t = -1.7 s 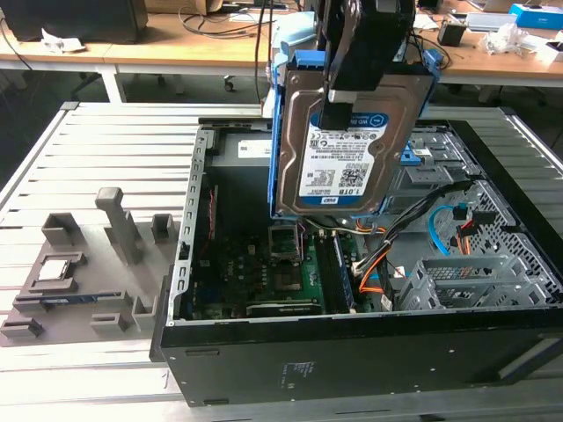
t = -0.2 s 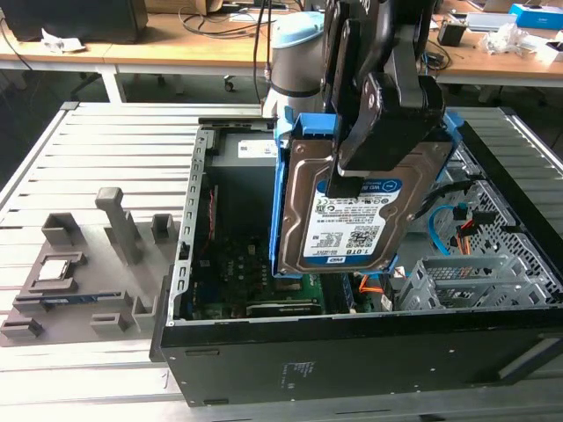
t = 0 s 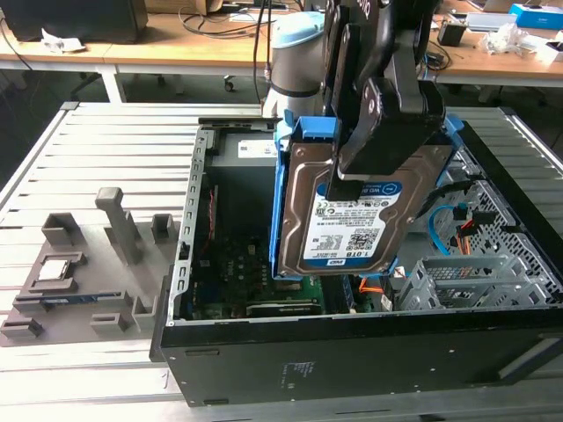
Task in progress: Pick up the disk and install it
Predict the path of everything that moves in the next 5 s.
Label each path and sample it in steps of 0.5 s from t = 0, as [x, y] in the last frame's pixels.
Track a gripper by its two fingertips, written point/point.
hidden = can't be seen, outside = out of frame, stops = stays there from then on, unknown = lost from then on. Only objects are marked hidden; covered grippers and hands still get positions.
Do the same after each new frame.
hard disk in blue caddy: [354, 203] [354, 204] [368, 204] [391, 202] [415, 202] [438, 201] [462, 201] [485, 201] [505, 201] [522, 201] [539, 202]
black two-finger gripper: [343, 200]/[343, 182] [343, 201]/[343, 183] [358, 201]/[357, 183] [382, 200]/[379, 183] [410, 200]/[406, 183] [439, 200]/[434, 183] [468, 200]/[461, 183] [496, 200]/[488, 183] outside outside outside

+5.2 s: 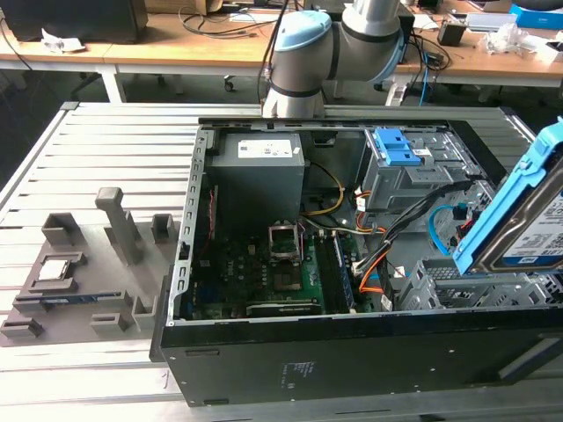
hard disk in blue caddy: [545, 202] [546, 220] [547, 237] [549, 244] [549, 225] [546, 197] [529, 195] [522, 194] [521, 194] [519, 197] [516, 201]
black two-finger gripper: outside outside outside outside outside outside [549, 191]/[539, 177] [548, 191]/[539, 177] [548, 191]/[538, 177] [545, 194]/[535, 180] [541, 199]/[532, 185]

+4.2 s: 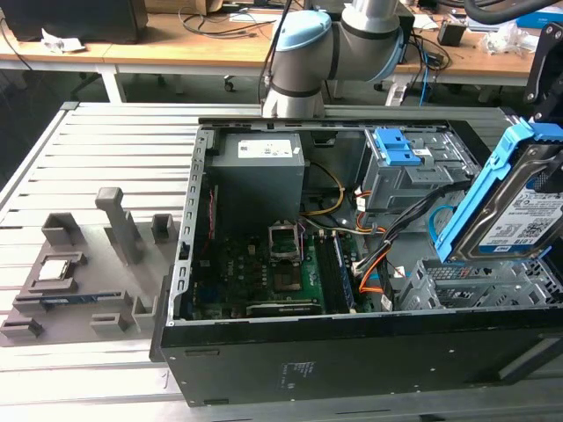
hard disk in blue caddy: [521, 194] [518, 199] [514, 203] [511, 207] [508, 212] [503, 219] [498, 225] [494, 232] [489, 239] [481, 254] [465, 285]
black two-finger gripper: [547, 192]/[537, 178] [543, 196]/[534, 182] [540, 201]/[531, 187] [536, 206]/[527, 191] [532, 211]/[523, 197] [526, 217]/[518, 204] [520, 224]/[512, 211] [515, 231]/[506, 218] [509, 238]/[501, 225] [505, 242]/[493, 226] [503, 245]/[482, 222]

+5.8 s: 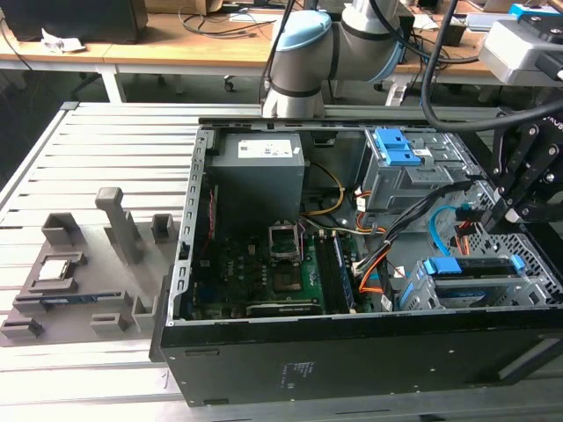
black two-finger gripper: [494, 232]/[490, 227] [494, 232]/[490, 227] [494, 232]/[490, 227] [495, 230]/[490, 225] [497, 221]/[493, 216] [497, 217]/[493, 212] [488, 208]/[484, 203] [486, 212]/[482, 205] [489, 216]/[481, 203] [485, 220]/[478, 207] [480, 226]/[473, 213]

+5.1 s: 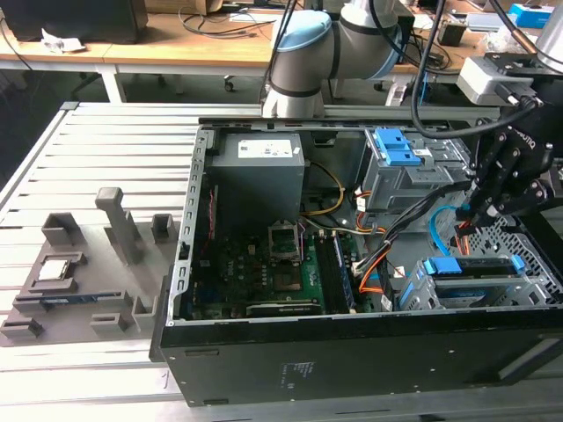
black SATA power connector: [473, 215] [476, 217] [476, 217] [475, 216] [474, 215] [475, 215] [479, 215] [479, 216] [480, 219] [483, 224] [485, 229]
black two-finger gripper: [479, 227]/[472, 214] [477, 223]/[473, 217] [477, 223]/[473, 217] [478, 224]/[473, 216] [479, 226]/[472, 214] [482, 222]/[476, 211] [480, 221]/[477, 215] [481, 222]/[477, 216] [482, 224]/[479, 218] [484, 229]/[481, 222] [486, 233]/[483, 227]

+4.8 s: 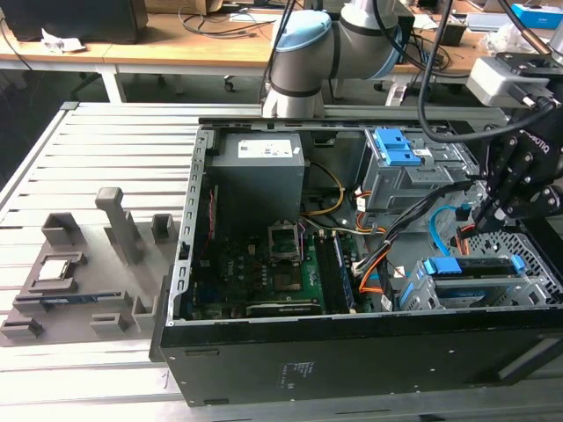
black SATA power connector: [485, 227] [486, 231] [488, 236] [490, 241] [492, 245] [493, 248] [493, 251] [494, 254] stops
black two-finger gripper: [486, 231]/[482, 225] [487, 236]/[483, 230] [488, 241]/[485, 235] [490, 246]/[486, 240] [491, 251]/[487, 245] [491, 254]/[488, 248] [492, 257]/[489, 250] [493, 259]/[489, 253] stops

